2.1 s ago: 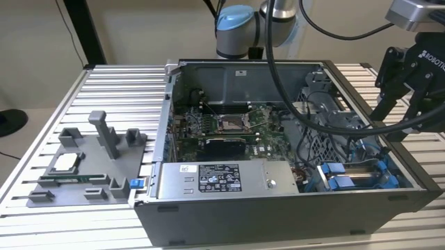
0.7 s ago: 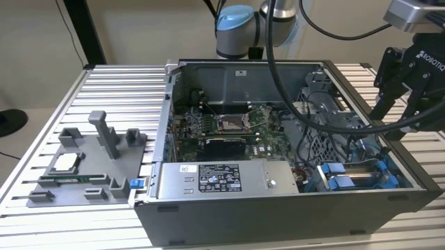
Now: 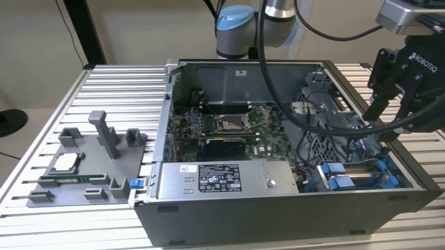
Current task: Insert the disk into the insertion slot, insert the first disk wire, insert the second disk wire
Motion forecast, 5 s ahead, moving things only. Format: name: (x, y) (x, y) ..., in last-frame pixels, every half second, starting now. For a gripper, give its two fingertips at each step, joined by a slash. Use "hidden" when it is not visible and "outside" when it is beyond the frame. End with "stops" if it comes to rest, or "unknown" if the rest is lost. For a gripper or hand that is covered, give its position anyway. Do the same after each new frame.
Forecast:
gripper: (365, 105)/(398, 144) (359, 106)/(393, 145) (357, 106)/(394, 145) (356, 109)/(395, 148) (352, 111)/(391, 150) (352, 111)/(391, 149) (349, 111)/(388, 148) stops

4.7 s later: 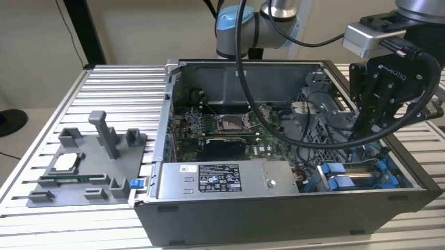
black disk cable: (355, 137) (355, 137) (355, 137) (355, 137) (355, 137) (355, 137) (356, 137) (359, 136) (362, 134) (364, 134) (366, 133)
gripper: (347, 111)/(385, 147) (347, 111)/(385, 147) (361, 133)/(361, 133) (361, 133)/(361, 133) (361, 133)/(361, 133) (361, 133)/(361, 133) (364, 134)/(364, 134) (371, 135)/(371, 135) (377, 136)/(377, 136) (383, 138)/(383, 138) (388, 139)/(388, 139)

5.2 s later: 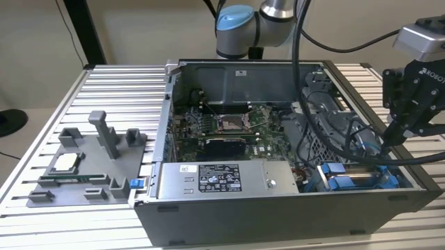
gripper: (391, 140)/(391, 140) (396, 141)/(396, 141) (402, 143)/(402, 143) (406, 145)/(406, 145) (408, 147)/(408, 147) (407, 148)/(407, 148) (408, 149)/(408, 149) (408, 154)/(408, 154) (399, 159)/(399, 159) (392, 161)/(392, 161) (387, 161)/(387, 161)

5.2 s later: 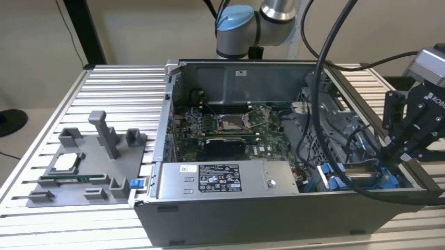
gripper: (385, 161)/(385, 161) (383, 161)/(383, 161) (382, 160)/(382, 160) (381, 160)/(381, 160) (380, 159)/(380, 159) (375, 154)/(375, 154) (377, 154)/(377, 154) (377, 155)/(377, 155) (375, 155)/(375, 155) (373, 157)/(373, 157) (371, 157)/(371, 157)

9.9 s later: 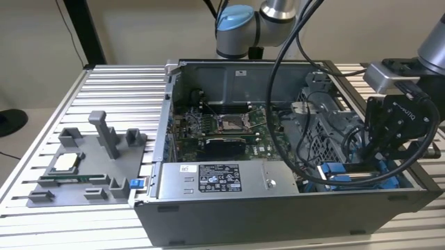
gripper: (367, 160)/(367, 160) (366, 161)/(366, 161) (365, 163)/(365, 163) (364, 163)/(364, 163) (366, 161)/(366, 161) (369, 157)/(369, 157) (373, 152)/(373, 152) (377, 147)/(377, 147) (384, 144)/(384, 144) (395, 143)/(395, 143) (401, 143)/(401, 143)

